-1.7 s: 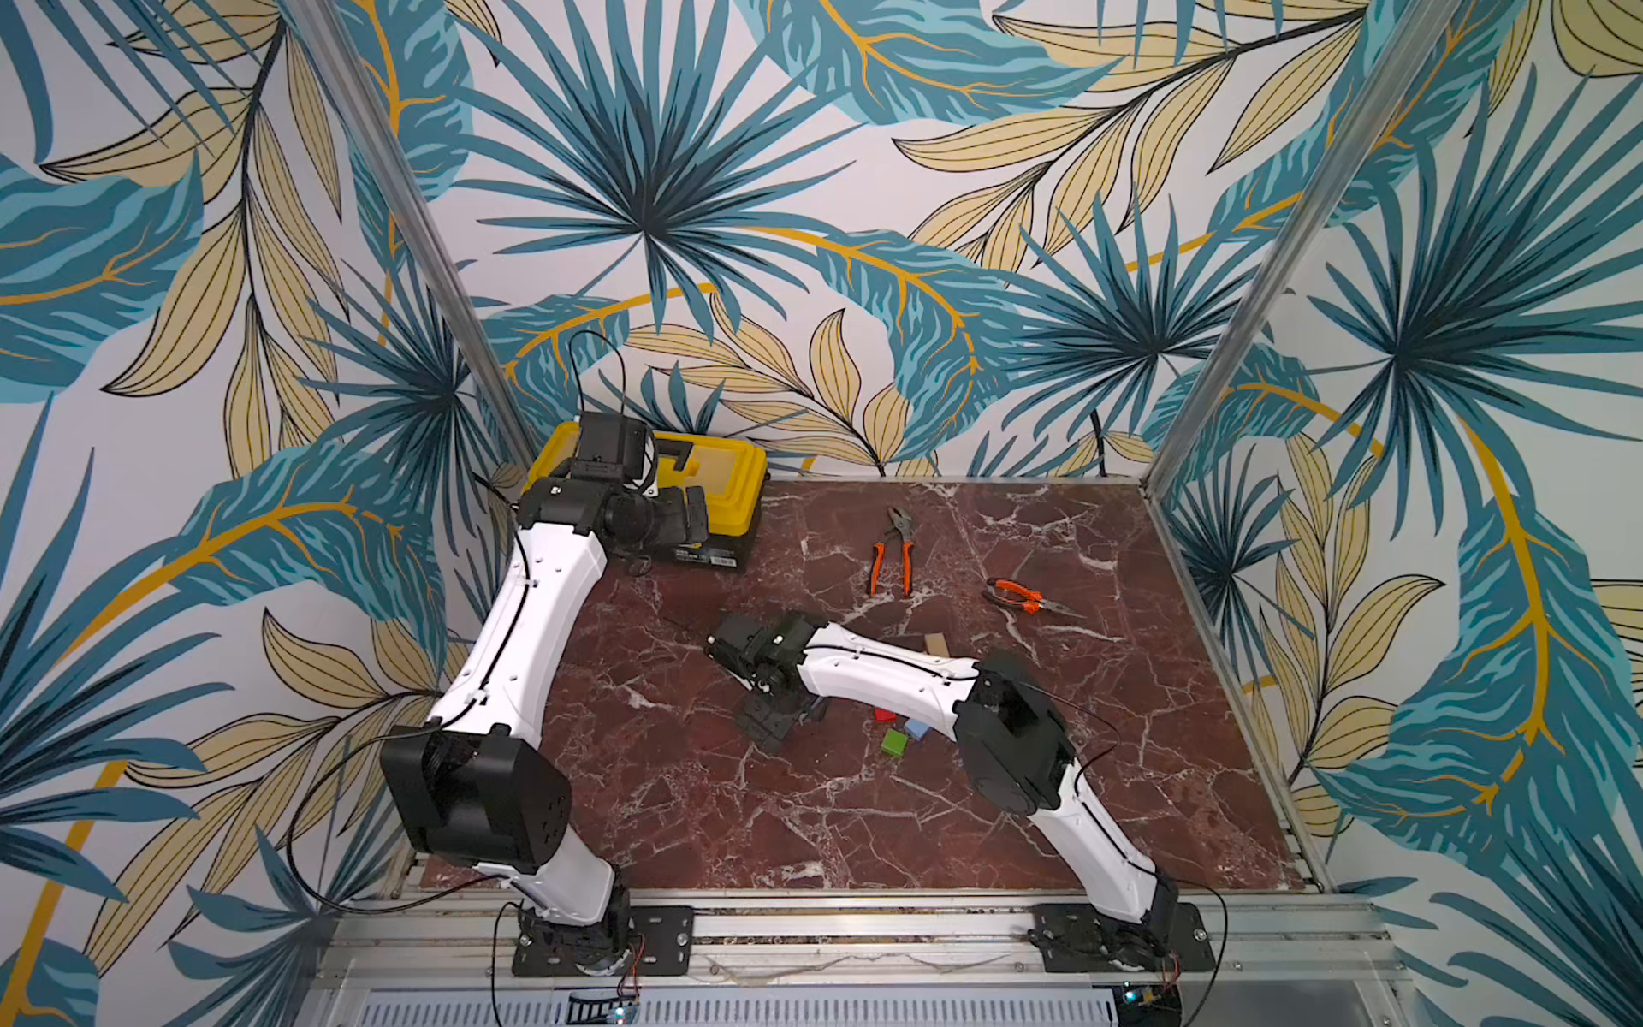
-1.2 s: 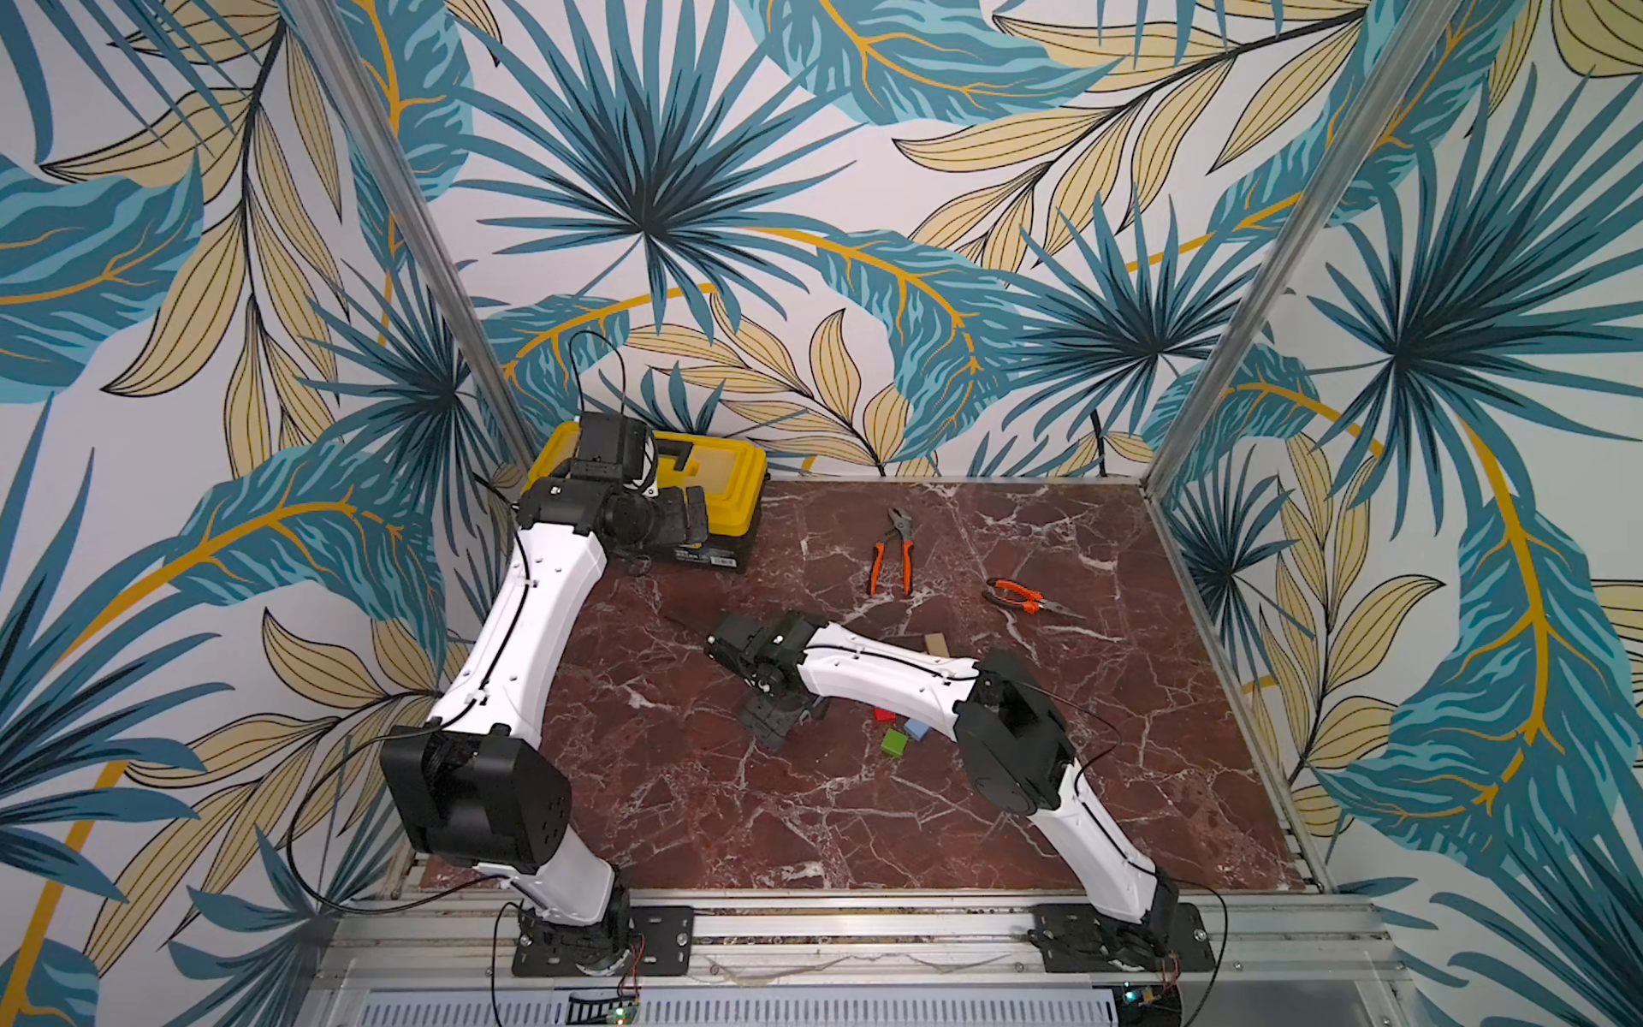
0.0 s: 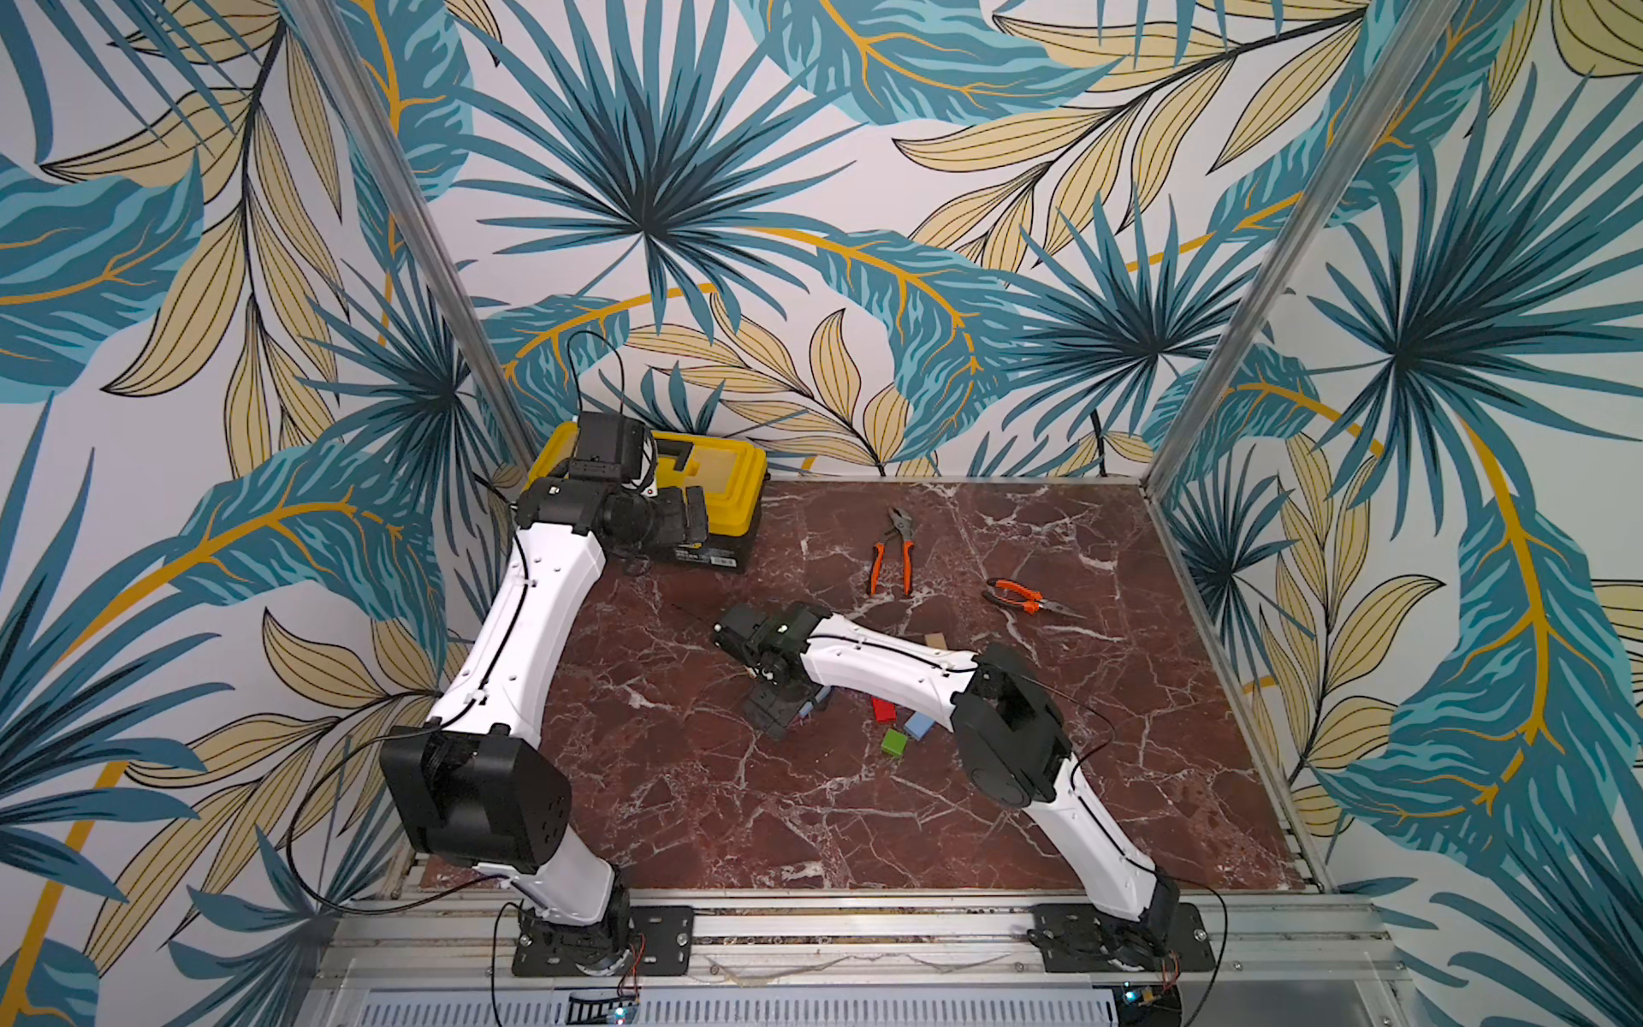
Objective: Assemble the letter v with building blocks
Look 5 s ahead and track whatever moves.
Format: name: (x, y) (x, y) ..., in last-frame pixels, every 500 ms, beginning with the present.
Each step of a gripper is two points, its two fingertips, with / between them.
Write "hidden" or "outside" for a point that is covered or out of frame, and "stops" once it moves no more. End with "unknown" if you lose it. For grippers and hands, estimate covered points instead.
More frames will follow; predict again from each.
right gripper: (747, 714)/(778, 737) (811, 675)/(836, 700) (839, 659)/(862, 684) (844, 663)/(867, 689) (850, 675)/(873, 700) (858, 687)/(881, 712) (867, 699)/(890, 724) (868, 689)/(890, 715) (866, 671)/(887, 696) (870, 660)/(890, 685) (869, 657)/(890, 683)

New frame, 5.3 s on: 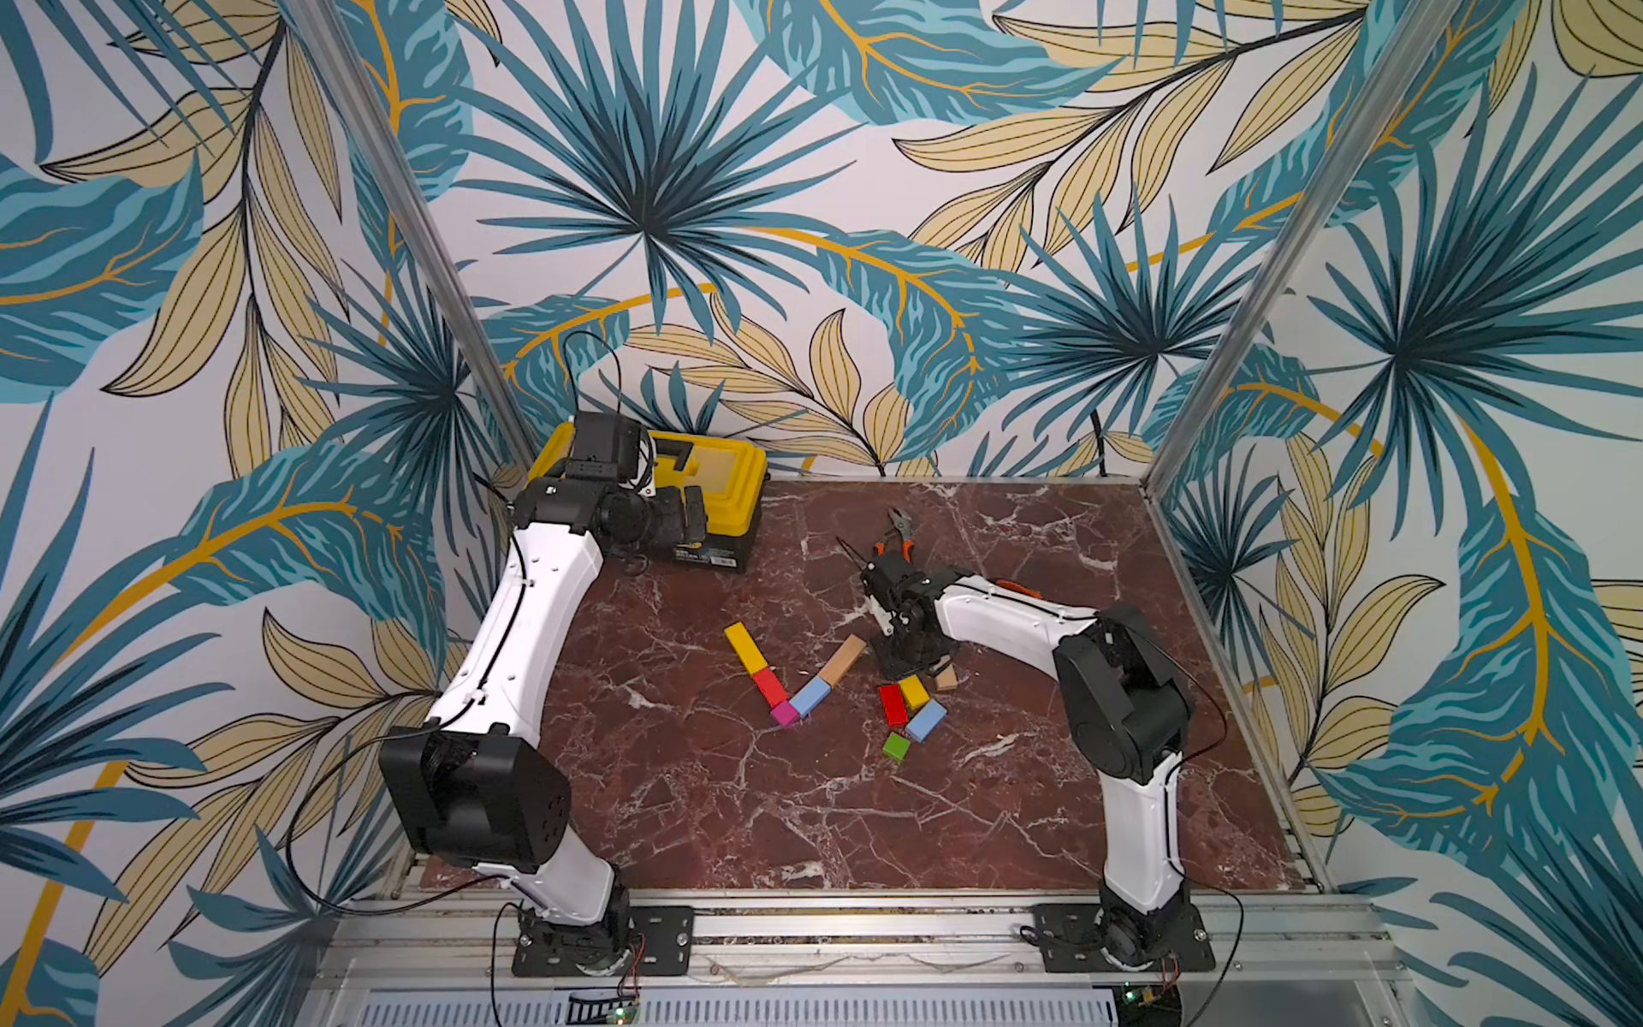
yellow block: (906, 683) (897, 690) (888, 719) (909, 727) (919, 711) (902, 698) (888, 698) (882, 700) (870, 717) (882, 715) (884, 712)
red block: (893, 706) (889, 708) (878, 739) (886, 747) (886, 747) (886, 747) (886, 747) (886, 747) (877, 755) stops
right gripper: (868, 657)/(888, 683) (860, 667)/(881, 690) (852, 698)/(875, 721) (878, 703)/(901, 729) (886, 686)/(909, 711) (869, 675)/(890, 698) (853, 677)/(875, 700) (846, 680)/(869, 703) (834, 697)/(857, 722) stops

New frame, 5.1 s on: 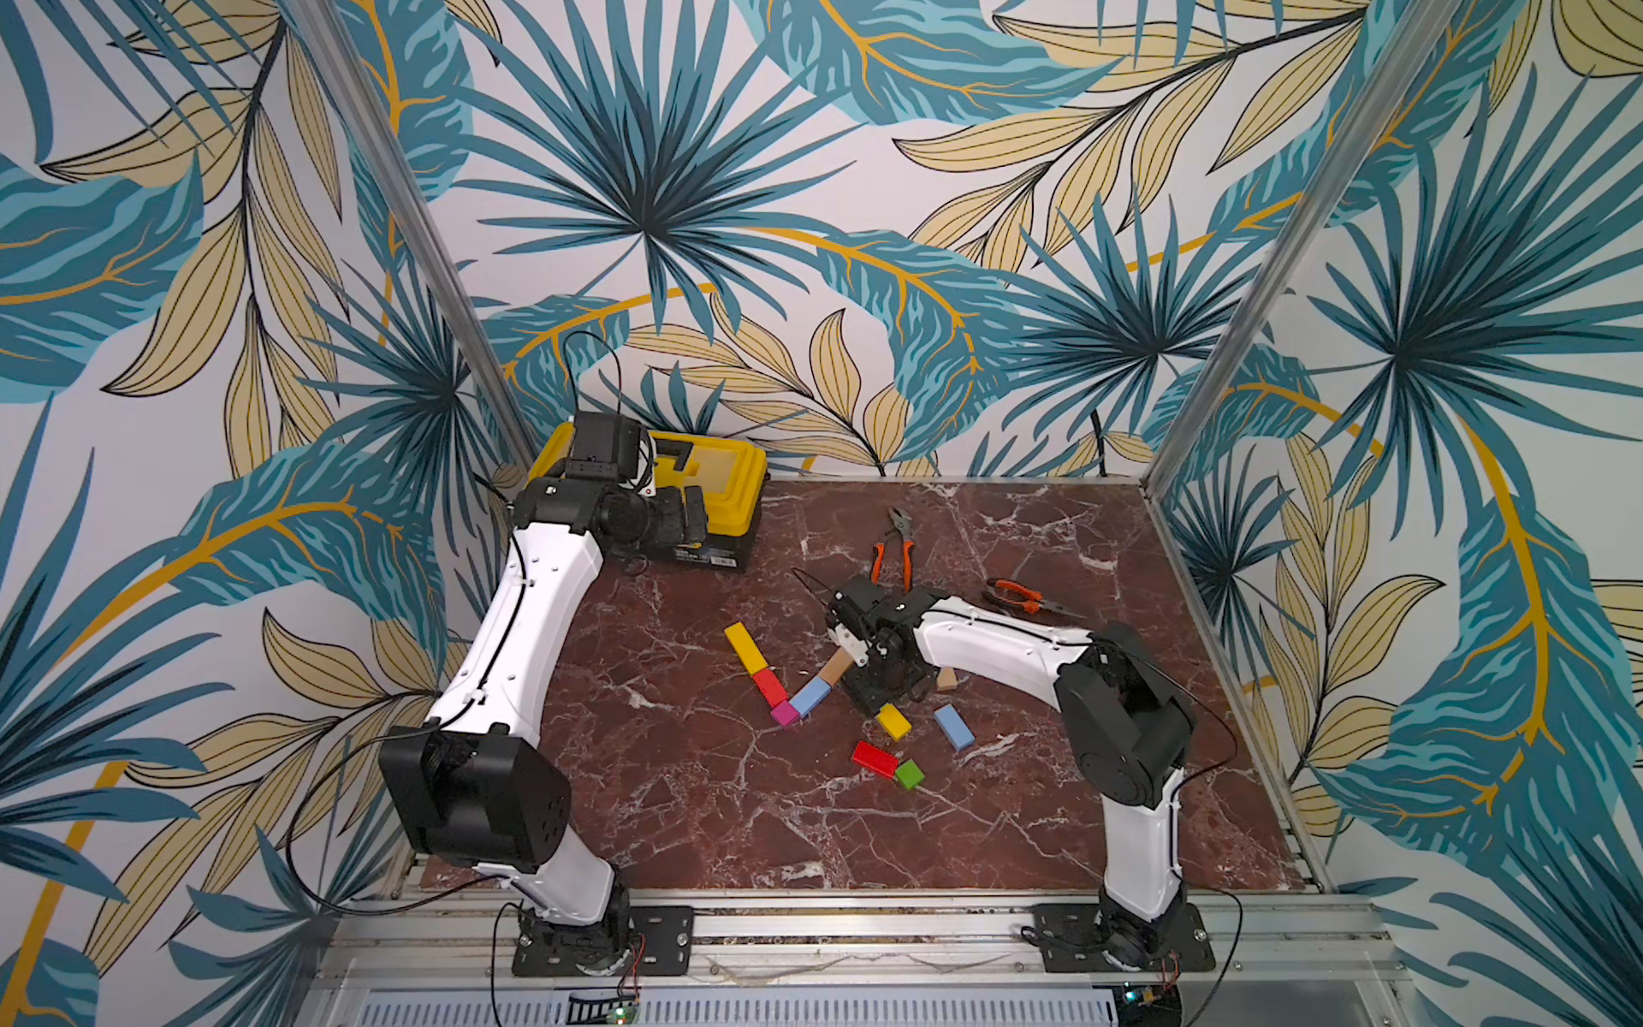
red block: (875, 757) (876, 758) (883, 763) (880, 773) (906, 779) (931, 785) (932, 779) (928, 764) (920, 755) stops
green cube: (906, 773) (906, 773) (909, 776) (909, 778) hidden hidden (955, 763) stops
right gripper: (845, 691)/(868, 716) (839, 733)/(870, 764) (832, 753)/(863, 783) (837, 757)/(865, 786) (866, 763)/(893, 790) (895, 769)/(921, 795) (894, 762)/(920, 788) (889, 746)/(917, 771) (883, 737)/(910, 763) (879, 732)/(904, 758) (880, 724)/(906, 751)

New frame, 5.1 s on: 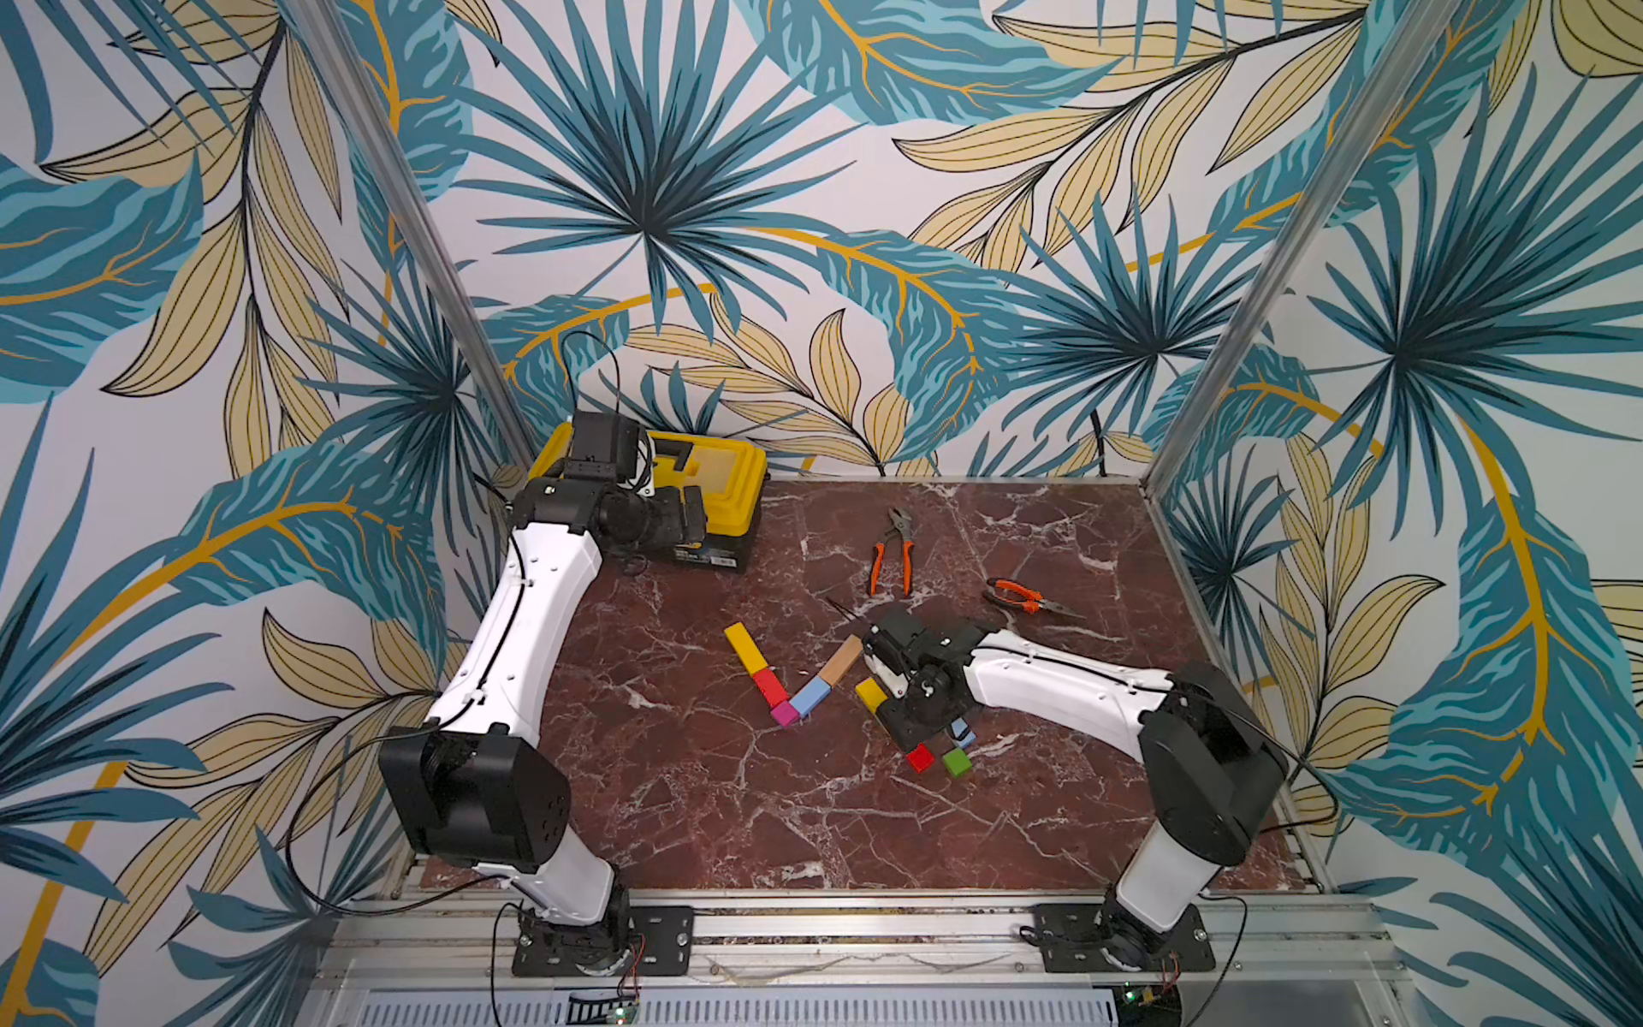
right gripper: (880, 721)/(906, 750) (924, 747)/(948, 778) (927, 750)/(950, 783) (927, 752)/(950, 782) (930, 754)/(954, 780) (932, 765)/(958, 790) (922, 771)/(947, 797) (913, 765)/(936, 793) (909, 763)/(932, 791) stops

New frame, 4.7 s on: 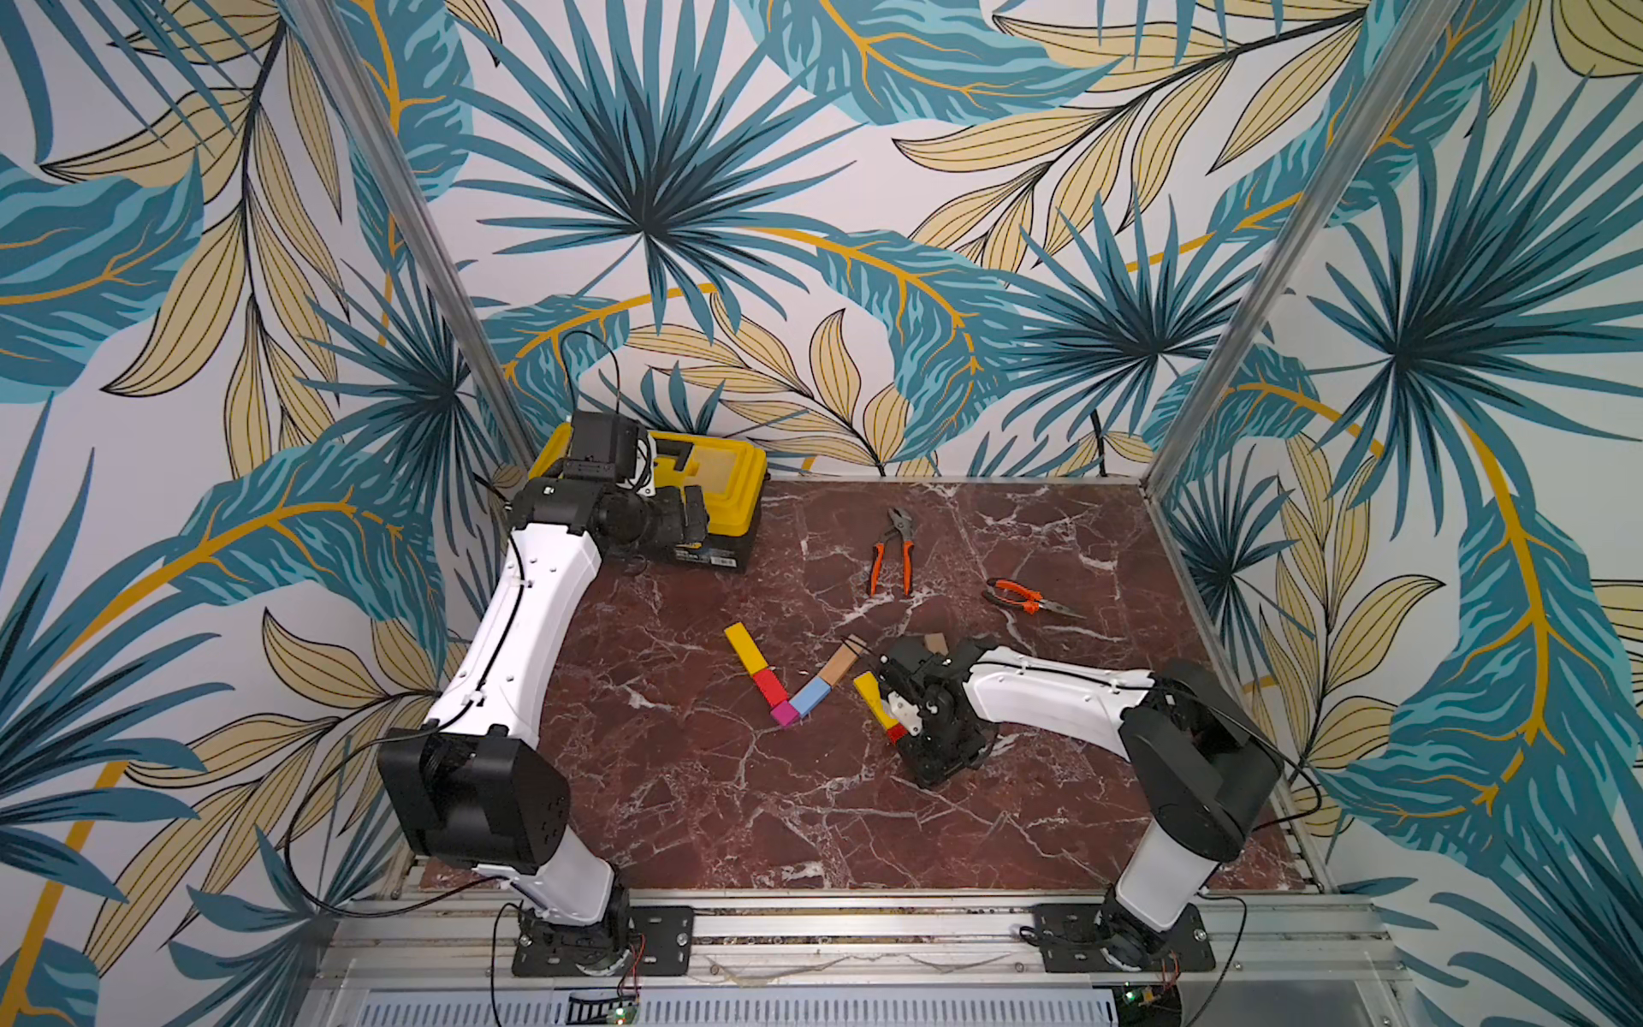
left gripper: (701, 544)/(698, 490) (701, 544)/(698, 490) (701, 544)/(698, 490) (701, 544)/(698, 490) (701, 544)/(698, 490) (701, 544)/(698, 490) (702, 544)/(700, 490) (741, 555)/(742, 503) (873, 634)/(890, 596) (951, 700)/(976, 665) (970, 726)/(997, 691)
right gripper: (904, 760)/(927, 788) (896, 760)/(919, 791) (915, 729)/(934, 762) (927, 710)/(945, 742) (933, 701)/(951, 732) (937, 707)/(954, 738) (936, 712)/(950, 744) (956, 682)/(959, 723) (1035, 649)/(1020, 691) (1062, 644)/(1044, 683) (1063, 644)/(1045, 684)

